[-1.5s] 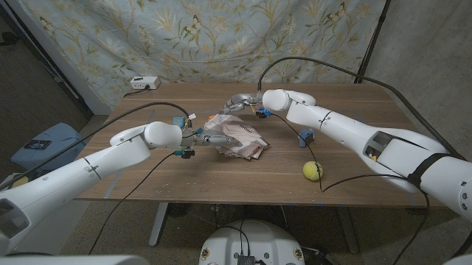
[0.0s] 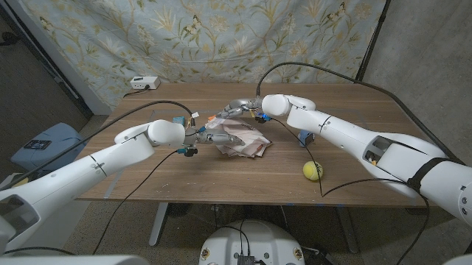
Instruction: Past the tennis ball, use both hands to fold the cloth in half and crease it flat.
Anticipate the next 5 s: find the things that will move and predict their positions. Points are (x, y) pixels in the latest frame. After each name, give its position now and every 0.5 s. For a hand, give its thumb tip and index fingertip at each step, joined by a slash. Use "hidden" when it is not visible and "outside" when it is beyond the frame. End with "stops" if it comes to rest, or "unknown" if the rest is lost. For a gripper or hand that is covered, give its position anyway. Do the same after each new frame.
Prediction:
left hand: (232, 141)/(245, 144) (232, 139)/(245, 143) (231, 138)/(243, 141) (231, 137)/(243, 141) (231, 136)/(244, 140) (231, 137)/(244, 141) (230, 137)/(243, 141) (228, 137)/(241, 141) (227, 136)/(240, 139) (226, 134)/(239, 135) (225, 131)/(240, 132)
right hand: (223, 117)/(216, 116) (227, 113)/(221, 113) (231, 113)/(224, 113) (236, 116)/(230, 116) (241, 120)/(235, 120) (244, 124)/(238, 125) (245, 127)/(238, 129) (245, 127)/(238, 128) (244, 126)/(238, 126) (247, 123)/(241, 122) (255, 122)/(249, 120)

